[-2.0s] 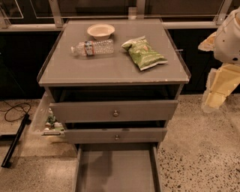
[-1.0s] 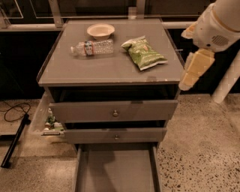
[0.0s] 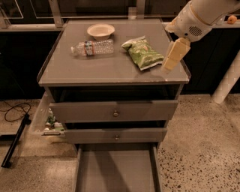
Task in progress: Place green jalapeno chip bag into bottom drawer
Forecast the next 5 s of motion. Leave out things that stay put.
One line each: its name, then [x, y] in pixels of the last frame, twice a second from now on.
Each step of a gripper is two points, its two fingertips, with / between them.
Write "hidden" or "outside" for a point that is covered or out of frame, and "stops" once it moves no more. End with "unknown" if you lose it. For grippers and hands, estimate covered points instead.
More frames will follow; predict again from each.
robot gripper: [164, 72]/[165, 29] [161, 71]/[166, 29] [153, 68]/[166, 31] [147, 65]/[163, 34] [141, 62]/[159, 36] [138, 65]/[157, 40] [135, 67]/[155, 43] [135, 67]/[152, 44] [136, 64]/[148, 47] [139, 59]/[146, 50] [141, 56]/[145, 51]

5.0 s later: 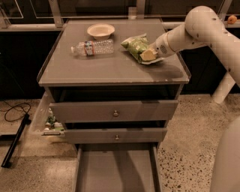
green jalapeno chip bag: [141, 49] [141, 49] [144, 50] [148, 52] [155, 57] [165, 65] [175, 78] [173, 93] [169, 98] [157, 115] [151, 126]
robot gripper: [141, 56]/[145, 51] [141, 56]/[145, 51] [145, 55]/[149, 49] [152, 54]/[156, 47] [161, 58]/[165, 49] [173, 66]/[177, 56] [185, 79]/[189, 68] [184, 95]/[187, 83] [180, 100]/[183, 88] [168, 118]/[172, 107] [162, 130]/[165, 119]

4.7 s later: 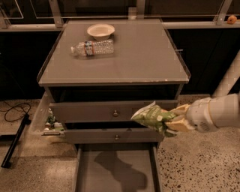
green jalapeno chip bag: [154, 120] [150, 129] [148, 134] [145, 139] [137, 145] [131, 152] [127, 157] [128, 160] [128, 160] [127, 159] [125, 157]
robot gripper: [165, 123]/[169, 112] [160, 133]/[163, 123] [157, 139]/[160, 129] [153, 143]/[156, 133] [144, 148]/[147, 139] [136, 155]/[139, 147] [133, 160]/[136, 152] [134, 162]/[137, 154] [134, 162]/[137, 155] [133, 163]/[136, 155] [132, 162]/[134, 153]

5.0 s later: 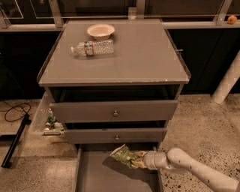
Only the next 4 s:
green jalapeno chip bag: [125, 157] [125, 156] [124, 157] [122, 159] [121, 161] [120, 162] [120, 164] stops
robot gripper: [132, 162]/[134, 153] [131, 161]/[134, 153] [130, 163]/[132, 154] [128, 165]/[130, 157] [127, 167]/[129, 158] [127, 168]/[128, 159] [126, 169]/[127, 160] [125, 175]/[128, 159] [126, 183]/[132, 153]

